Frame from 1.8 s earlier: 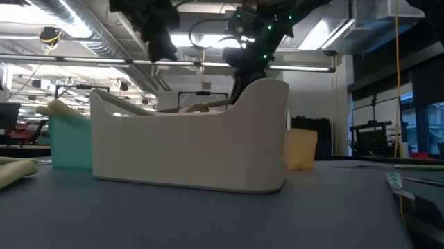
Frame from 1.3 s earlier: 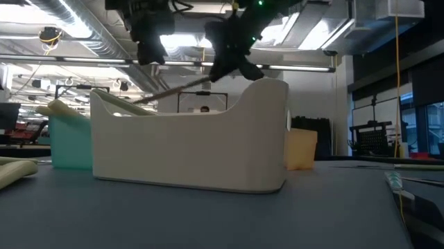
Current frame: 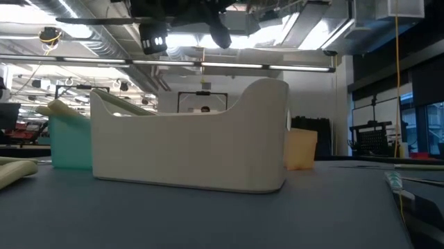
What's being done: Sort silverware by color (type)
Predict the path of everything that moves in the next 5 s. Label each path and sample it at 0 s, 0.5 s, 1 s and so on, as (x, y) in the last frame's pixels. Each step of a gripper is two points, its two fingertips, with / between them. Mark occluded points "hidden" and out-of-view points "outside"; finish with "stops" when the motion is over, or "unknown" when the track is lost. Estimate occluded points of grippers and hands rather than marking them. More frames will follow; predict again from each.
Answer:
knife with green handle: (132, 21) (132, 23) (132, 29) (133, 30) (134, 36) (135, 45) (155, 43) (190, 52) (210, 77) (221, 97) (228, 105)
robot's left gripper: (165, 34)/(163, 21) (164, 33)/(163, 22) (164, 32)/(163, 28) (164, 32)/(164, 29) (165, 40)/(165, 39) (165, 49)/(166, 47) (186, 45)/(187, 43) (219, 35)/(220, 33) (205, 38)/(206, 36) (221, 57)/(222, 55) (235, 64)/(236, 62)
robot's right gripper: (174, 21)/(174, 21) (173, 21)/(173, 21) (173, 21)/(173, 21) (173, 21)/(173, 20) (178, 28)/(175, 18) (209, 50)/(206, 43) (256, 69)/(254, 66) (273, 85)/(271, 82) (269, 85)/(268, 84) (264, 83)/(264, 82) (261, 82)/(261, 81)

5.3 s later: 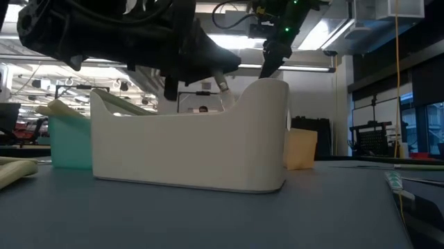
knife with green handle: (228, 104) (224, 102) (221, 99) (207, 98) (176, 106) (151, 113) stops
robot's left gripper: (236, 65)/(238, 62) (235, 67)/(239, 59) (233, 65)/(239, 55) (223, 54)/(229, 43) (205, 31)/(208, 20) (175, 24)/(176, 7) (53, 33)/(64, 11) outside outside outside outside
robot's right gripper: (261, 81)/(261, 81) (261, 81)/(261, 81) (262, 82)/(262, 81) (262, 82)/(262, 81) (262, 82)/(262, 82) (268, 85)/(268, 84) (268, 85)/(267, 84) (268, 85)/(267, 84) (268, 85)/(267, 84) (273, 82)/(272, 82) (295, 44)/(296, 46)

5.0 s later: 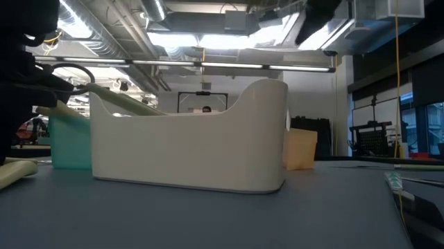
knife with cream handle: (25, 161) (25, 161) (21, 160) (12, 151) (8, 122) (44, 74) (59, 57) (69, 65) (78, 78) (87, 91) (89, 108)
robot's left gripper: outside outside outside outside outside (20, 79)/(27, 73) (35, 47)/(43, 39) (63, 54)/(72, 48) (67, 69)/(77, 65) (77, 85)/(87, 81) (70, 93)/(86, 87)
robot's right gripper: (295, 44)/(296, 46) (320, 61)/(321, 63) (320, 74)/(319, 77) stops

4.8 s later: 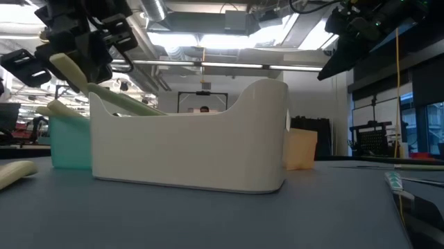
knife with cream handle: (90, 95) (87, 127) stops
knife with white and teal patterned handle: (411, 209) (411, 209) (411, 209) (411, 209) (411, 209) (411, 209) (411, 209) (411, 209) (414, 209) (415, 209) (365, 201)
robot's left gripper: (80, 89)/(90, 85) (62, 96)/(82, 89) (73, 103)/(89, 95) (90, 113)/(103, 105) (97, 115)/(108, 108) (108, 113)/(118, 108) (111, 109)/(121, 104) stops
robot's right gripper: (320, 75)/(319, 78) (321, 75)/(319, 78) (323, 66)/(320, 71) (336, 38)/(327, 46) (377, 7)/(359, 19) (380, 8)/(357, 21) (377, 95)/(355, 102) (403, 139)/(375, 142) (413, 174)/(383, 172) (410, 191)/(381, 187) (408, 192)/(390, 190)

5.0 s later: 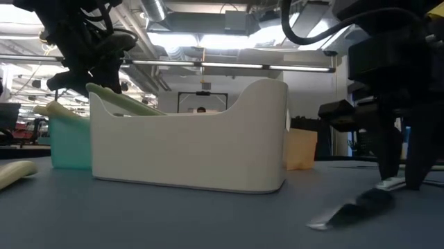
knife with white and teal patterned handle: (365, 201) (352, 196) (356, 179) (361, 161) (363, 103) (329, 68) (277, 81) (252, 100) (246, 111) hidden hidden
robot's left gripper: (112, 109)/(121, 104) (112, 109)/(121, 104) (112, 109)/(121, 104) (112, 109)/(121, 104) (112, 109)/(121, 104) (115, 107)/(125, 102) (127, 99)/(137, 94) (151, 81)/(158, 75) stops
robot's right gripper: (408, 192)/(390, 190) (412, 193)/(407, 193) (405, 174)/(401, 174) (406, 153)/(402, 153) (405, 110)/(401, 110) (338, 50)/(335, 51) (281, 80)/(280, 80) (266, 102)/(266, 102) (269, 127)/(269, 127) (263, 147)/(263, 147) (265, 157)/(265, 156)

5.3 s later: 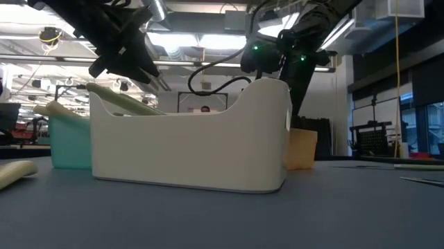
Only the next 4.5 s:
robot's right gripper: (264, 157)/(265, 157) (263, 158)/(265, 156) (263, 149)/(265, 148) (299, 106)/(299, 108) (342, 87)/(341, 87) (395, 123)/(391, 123) (396, 142)/(395, 141) (392, 151)/(393, 151) (392, 156)/(394, 156) (401, 164)/(404, 162)

